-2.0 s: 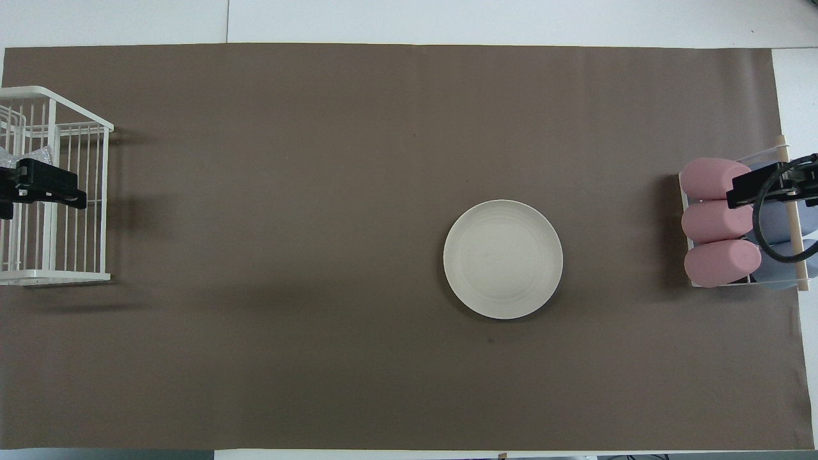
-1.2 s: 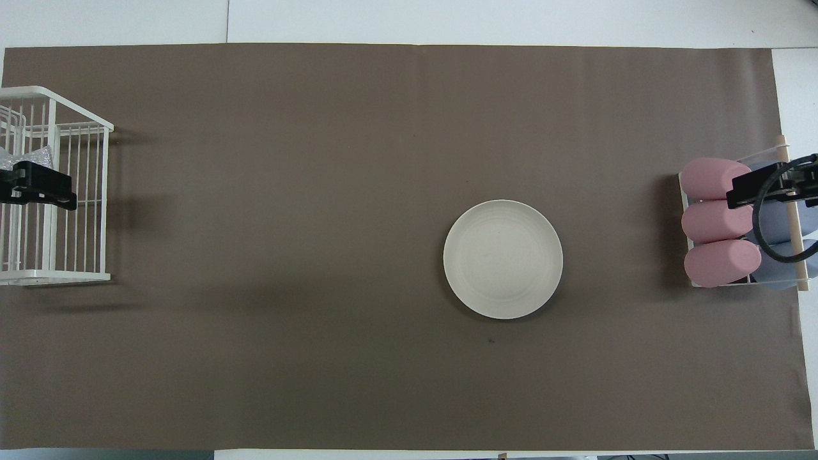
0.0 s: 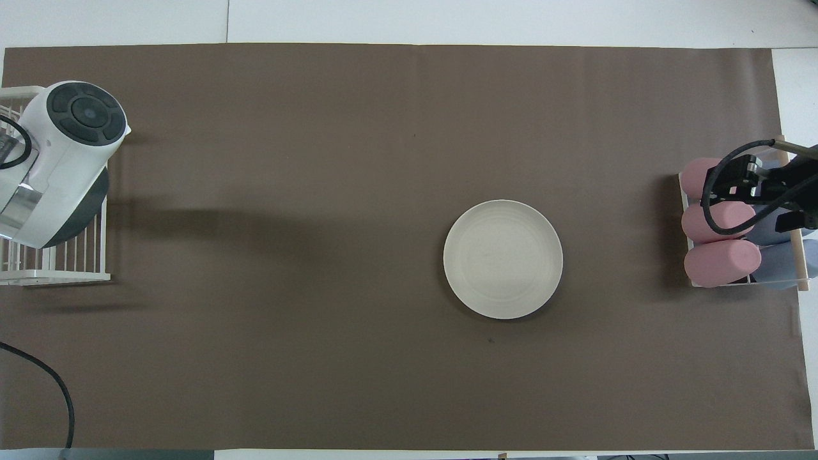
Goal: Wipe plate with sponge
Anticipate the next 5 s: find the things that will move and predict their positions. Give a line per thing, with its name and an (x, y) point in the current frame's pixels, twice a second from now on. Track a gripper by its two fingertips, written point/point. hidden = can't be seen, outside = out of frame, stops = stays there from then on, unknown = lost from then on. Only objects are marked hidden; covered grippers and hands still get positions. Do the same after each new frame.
silver mesh sponge: hidden hidden hidden hidden (53, 208) (80, 223) (168, 240) (246, 269) (276, 291) (283, 298) (282, 299)
robot's left gripper: (65, 173)/outside (60, 170)/(0, 161) (31, 167)/(27, 166) (15, 163)/(11, 163) (56, 188)/(52, 188) (73, 202)/(71, 204) (158, 218)/(157, 220) (221, 248)/(221, 250) (266, 281)/(267, 282) stops
robot's right gripper: (771, 226)/(700, 202) (671, 240)/(614, 194) (590, 265)/(556, 201) (481, 258)/(468, 187) (417, 270)/(408, 199) (418, 273)/(408, 201) (403, 288)/(392, 215) (350, 302)/(342, 229) (332, 324)/(327, 251) (325, 356)/(318, 287) (312, 344)/(306, 277)

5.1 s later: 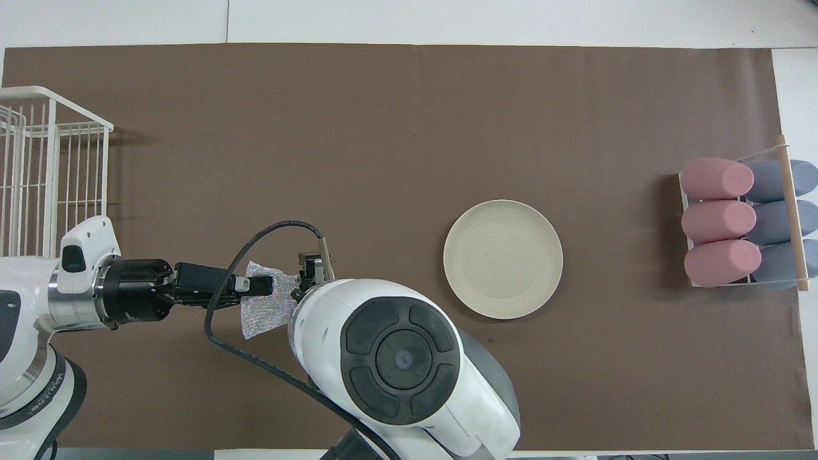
silver mesh sponge: (281, 299) (275, 305) (275, 306) (280, 308) (338, 306) (462, 274) (485, 285) (499, 279) (520, 271) (490, 283) (487, 286)
robot's left gripper: (267, 284)/(268, 285) (268, 288)/(269, 288) (268, 290)/(269, 290) (256, 291)/(263, 303) (249, 288)/(256, 305) (239, 289)/(228, 302) (176, 283)/(143, 293) (157, 283)/(116, 289) stops
robot's right gripper: (312, 348)/(306, 280) (309, 323)/(306, 299) (308, 311)/(308, 309) (313, 315)/(313, 313) (363, 304)/(363, 303) (498, 255)/(497, 254) (498, 277)/(498, 276) (515, 269)/(514, 268) (533, 259)/(532, 258) (501, 272)/(500, 271) (495, 275)/(495, 274)

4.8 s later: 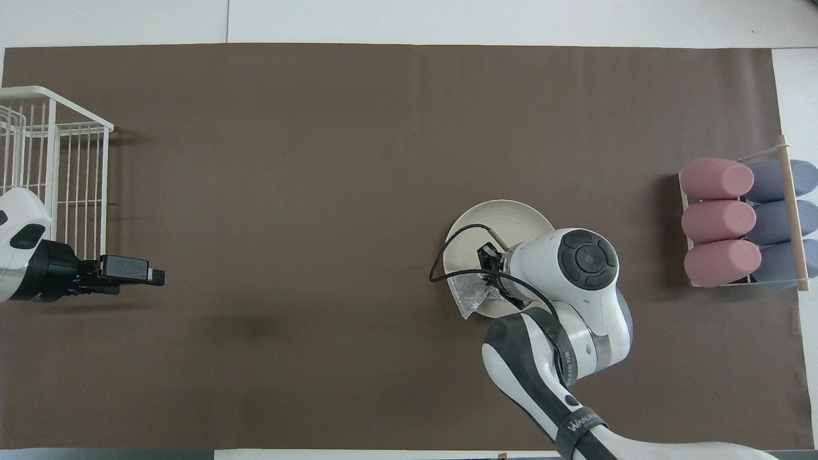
silver mesh sponge: (473, 293) (506, 277) (510, 275) (470, 292) (443, 282) (417, 280) (390, 286) (345, 289) (334, 289) stops
robot's left gripper: (159, 278)/(117, 287) (160, 278)/(118, 286) (163, 278)/(121, 286) (164, 278)/(122, 286) (165, 278)/(122, 286) (177, 275)/(137, 285) (215, 255)/(197, 276) (252, 259)/(242, 280) (303, 294)/(294, 297) (315, 292)/(309, 294) (318, 294)/(318, 294)
robot's right gripper: (488, 279)/(488, 278) (516, 265)/(515, 264) (522, 262)/(521, 262) (486, 278)/(485, 277) (472, 268)/(471, 267) (435, 275)/(434, 274) (423, 277)/(422, 275) (362, 294)/(361, 292) stops

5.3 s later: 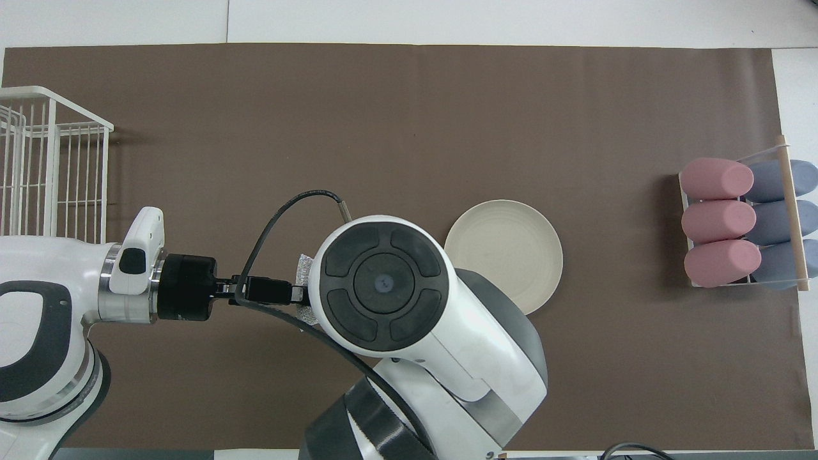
silver mesh sponge: (332, 289) (328, 291) (297, 296) (240, 289) (194, 286) (148, 305) hidden hidden hidden (13, 181) hidden
robot's left gripper: (318, 294)/(318, 294) (315, 293)/(315, 293) (285, 298)/(284, 298) (234, 290)/(232, 290) (194, 288)/(191, 288) (153, 302)/(150, 302) (92, 299)/(89, 299) (35, 271)/(31, 270) (26, 228)/(23, 227) (23, 190)/(20, 190) (36, 191)/(33, 190)
robot's right gripper: (363, 288)/(362, 285) (376, 307)/(360, 255) (499, 262)/(454, 210) (656, 212)/(593, 181) (720, 206)/(651, 192) (753, 200)/(683, 192) (780, 188)/(711, 186) (784, 188)/(715, 185) stops

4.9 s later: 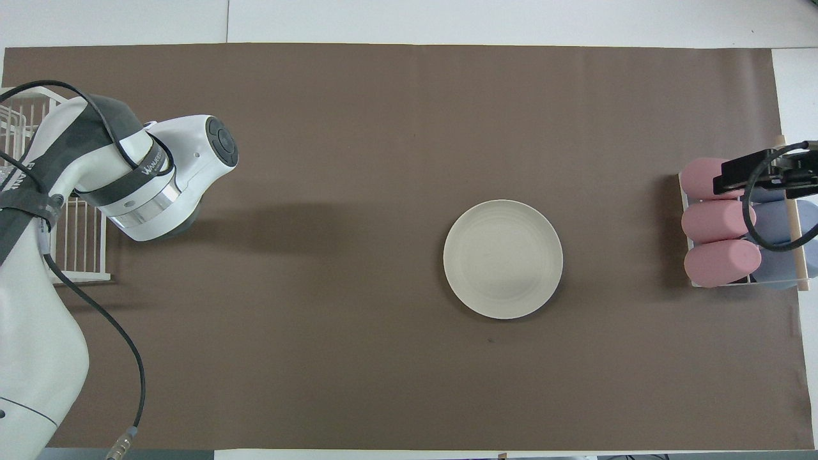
robot's left gripper: (34, 191)/(31, 190) (44, 191)/(38, 190) (69, 194)/(18, 185) (79, 192)/(16, 184) (56, 188)/outside (18, 218)/outside (43, 266)/outside (69, 243)/(2, 252) (66, 211)/outside (92, 204)/(26, 211) (89, 196)/(20, 198)

